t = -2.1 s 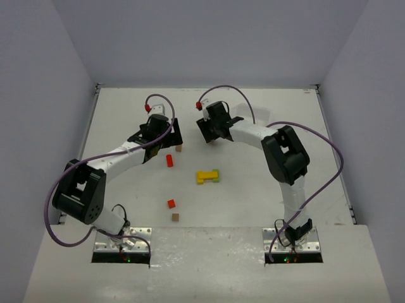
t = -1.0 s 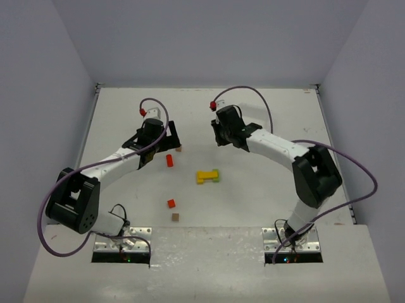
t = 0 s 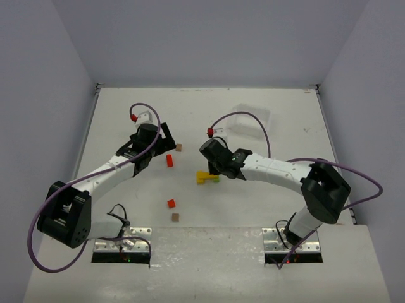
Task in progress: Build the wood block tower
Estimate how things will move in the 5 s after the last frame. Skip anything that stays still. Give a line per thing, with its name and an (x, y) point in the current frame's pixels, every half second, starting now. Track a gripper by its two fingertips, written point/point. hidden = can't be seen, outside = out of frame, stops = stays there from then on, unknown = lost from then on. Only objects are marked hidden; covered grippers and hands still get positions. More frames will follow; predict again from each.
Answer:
robot's left gripper: (152, 146)/(172, 140) (152, 147)/(172, 141) (151, 148)/(171, 142) (152, 148)/(171, 142) (152, 148)/(171, 142) (152, 148)/(171, 142) (152, 148)/(172, 142) (155, 148)/(175, 144) (169, 143)/(187, 142) (173, 148)/(183, 147) (177, 147)/(180, 147)
robot's right gripper: (211, 167)/(215, 167) (209, 169)/(213, 169) (210, 169)/(215, 169) (209, 169)/(215, 169) (210, 170)/(215, 170) (211, 170)/(216, 170) (210, 170)/(217, 170) (205, 170)/(221, 170) (220, 156)/(242, 159) (244, 161)/(265, 166) (245, 161)/(266, 167)

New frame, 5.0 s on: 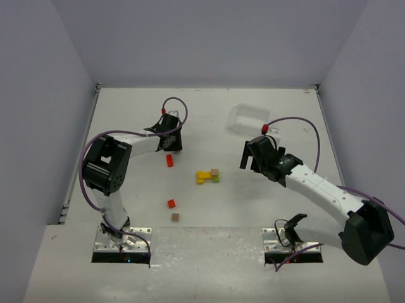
robot's left gripper: (177, 147)/(180, 147) (183, 148)/(187, 148) (194, 161)/(198, 161) (201, 167)/(205, 167) (204, 172)/(208, 172) (202, 173)/(206, 173) (202, 175)/(206, 175) (204, 174)/(208, 174) stops

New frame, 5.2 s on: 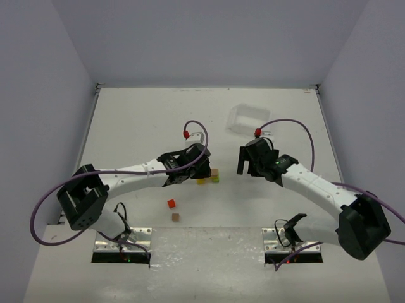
robot's left gripper: (204, 170)/(210, 170) (198, 182)/(198, 182) (203, 183)/(203, 183) (206, 181)/(206, 181) (207, 179)/(207, 179) (207, 179)/(207, 179) (209, 179)/(209, 179) (210, 179)/(210, 179) (211, 177)/(211, 177) (212, 174)/(212, 174) (192, 166)/(192, 166)
robot's right gripper: (240, 168)/(262, 171) (229, 173)/(249, 172) (222, 171)/(241, 169) (221, 171)/(240, 169) (220, 171)/(239, 168) (218, 172)/(237, 170) (217, 173)/(236, 170) (218, 173)/(237, 171) (218, 173)/(237, 171) (218, 173)/(237, 171) (218, 169)/(237, 167)

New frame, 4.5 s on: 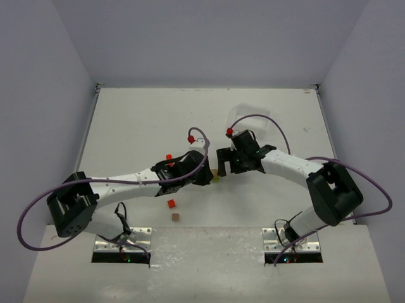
robot's left gripper: (213, 175)/(213, 175) (192, 166)/(192, 166) (198, 169)/(198, 169) (200, 170)/(200, 170) (201, 171)/(201, 171) (201, 171)/(201, 171) (203, 171)/(203, 171) (203, 171)/(203, 171) (201, 169)/(201, 169) stops

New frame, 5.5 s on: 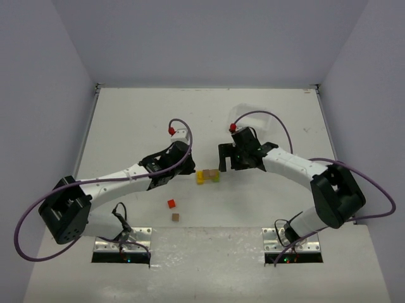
robot's left gripper: (195, 164)/(195, 164) (169, 163)/(190, 161) (158, 162)/(180, 158) (156, 163)/(178, 158) (154, 162)/(176, 157) (154, 163)/(176, 157) (154, 163)/(176, 158) (154, 163)/(176, 158) (157, 163)/(179, 158) stops
robot's right gripper: (219, 168)/(239, 167) (218, 178)/(237, 175) (216, 180)/(236, 176) (216, 181)/(235, 177) (215, 179)/(234, 175) (215, 180)/(234, 175) (214, 178)/(234, 174) (214, 179)/(233, 174) (208, 178)/(226, 173) (199, 157)/(219, 153) (205, 161)/(225, 158)

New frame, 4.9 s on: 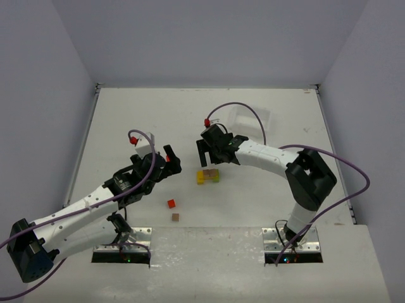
robot's left gripper: (157, 164)/(179, 160) (157, 164)/(178, 160) (157, 164)/(178, 160) (157, 164)/(178, 160) (156, 163)/(177, 159) (156, 162)/(177, 158) (155, 162)/(177, 158) (156, 163)/(177, 158) (156, 163)/(177, 159) (157, 164)/(178, 160) (154, 178)/(175, 172)
robot's right gripper: (204, 161)/(225, 157) (206, 163)/(227, 160) (207, 164)/(228, 161) (201, 162)/(221, 158) (199, 170)/(218, 167) (202, 174)/(217, 171) (201, 174)/(215, 172) (201, 174)/(214, 173) (200, 173)/(217, 172) (197, 171)/(218, 168) (216, 163)/(238, 162)

